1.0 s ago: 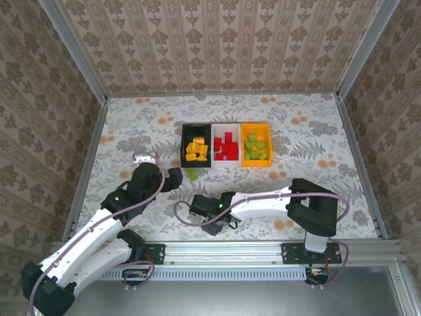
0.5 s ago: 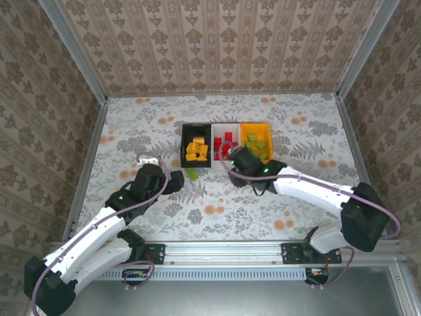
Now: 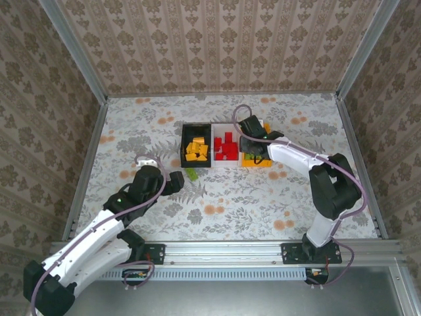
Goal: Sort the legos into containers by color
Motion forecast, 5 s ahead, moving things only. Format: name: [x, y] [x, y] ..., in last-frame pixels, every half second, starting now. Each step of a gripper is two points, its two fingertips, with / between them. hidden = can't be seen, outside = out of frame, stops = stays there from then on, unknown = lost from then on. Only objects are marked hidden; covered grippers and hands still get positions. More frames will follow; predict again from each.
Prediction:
long green lego: [191, 174] [191, 174] hidden hidden hidden hidden hidden [255, 149] stops
robot's left gripper: [156, 179]/[178, 175] [152, 179]/[174, 174] [149, 180]/[172, 175] [149, 180]/[171, 174] [148, 180]/[171, 175] [149, 180]/[171, 175] [150, 180]/[172, 174] [144, 169]/[168, 163] [118, 145]/[142, 140] [123, 157]/[146, 155] [122, 153]/[145, 150]
robot's right gripper: [245, 144]/[256, 144] [218, 156]/[237, 152] [193, 181]/[209, 173] [187, 177]/[199, 170] [197, 180]/[203, 176] [236, 168]/[243, 166] [252, 142]/[264, 143] [250, 130]/[274, 133] [260, 138]/[284, 143] [268, 137]/[292, 142] [295, 142]/[319, 147]

